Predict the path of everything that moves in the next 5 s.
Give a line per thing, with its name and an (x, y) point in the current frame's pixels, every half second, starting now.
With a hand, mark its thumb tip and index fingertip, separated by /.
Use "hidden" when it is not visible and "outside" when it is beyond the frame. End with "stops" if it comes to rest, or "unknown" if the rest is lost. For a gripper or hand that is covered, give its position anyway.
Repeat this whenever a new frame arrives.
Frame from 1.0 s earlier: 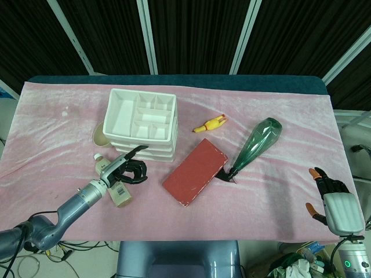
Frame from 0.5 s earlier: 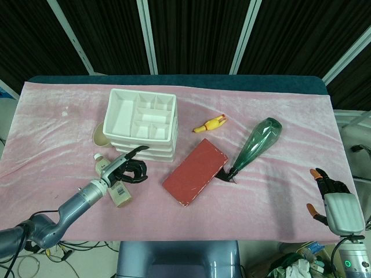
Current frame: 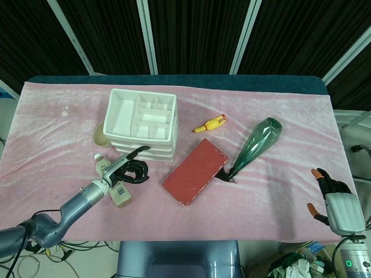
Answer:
clear plastic drawer: (143, 131) (143, 131) (143, 133) (143, 138) (143, 142) (144, 148) (143, 151) stops
left robot hand: (148, 177)/(150, 148) (148, 180)/(150, 149) (148, 182)/(152, 152) (148, 188)/(154, 157) (146, 195)/(153, 164) (146, 203)/(155, 170) (147, 211)/(158, 179) (144, 218)/(157, 183) (136, 208)/(143, 170) (130, 199)/(133, 161) (130, 198)/(135, 168)

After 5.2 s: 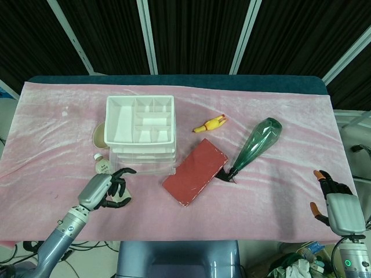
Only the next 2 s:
left robot hand: (130, 198)/(136, 172) (132, 204)/(139, 177) (134, 214)/(142, 180) (129, 225)/(139, 181) (82, 217)/(80, 173)

